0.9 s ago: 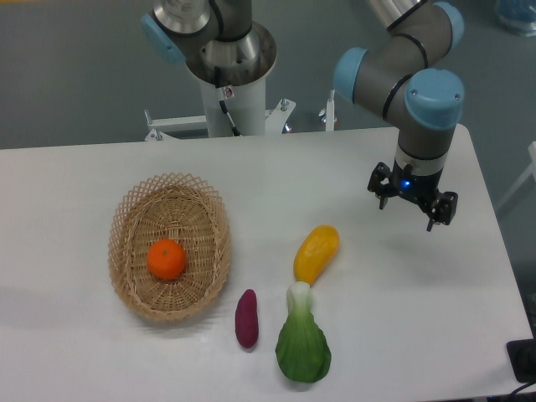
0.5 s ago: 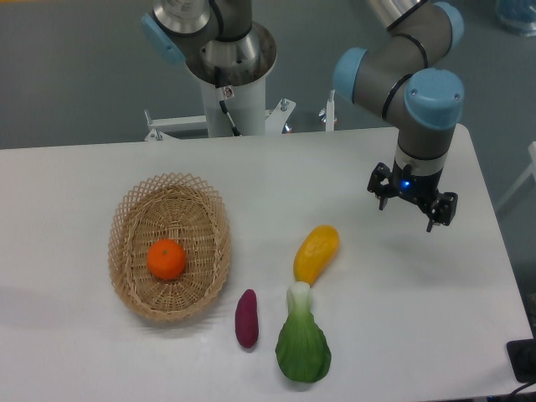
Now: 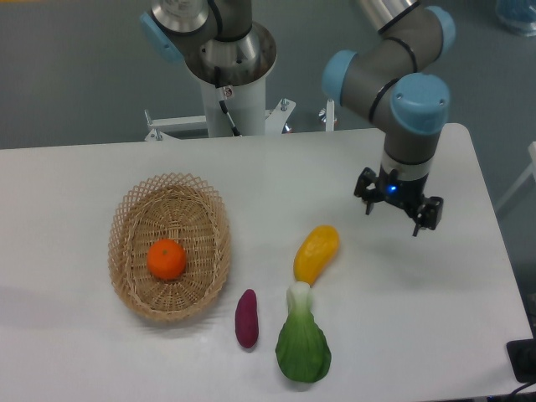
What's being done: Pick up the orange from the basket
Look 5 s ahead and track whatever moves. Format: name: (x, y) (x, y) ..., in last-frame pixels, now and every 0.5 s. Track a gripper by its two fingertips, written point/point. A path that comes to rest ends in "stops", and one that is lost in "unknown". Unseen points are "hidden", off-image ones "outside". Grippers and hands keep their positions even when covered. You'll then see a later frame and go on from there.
orange: (167, 260) (167, 260) (167, 260) (167, 260) (167, 260) (167, 260) (167, 260) (171, 260) (198, 256) (254, 250) (304, 244)
gripper: (414, 232)/(370, 212) (366, 247)/(319, 235) (275, 267)/(228, 256) (220, 264)/(174, 252) (188, 257)/(146, 241) (186, 262)/(146, 246) (187, 266)/(147, 250) (185, 264)/(155, 252) (216, 258)/(183, 247) (273, 253)/(240, 242) (335, 247)/(302, 235)

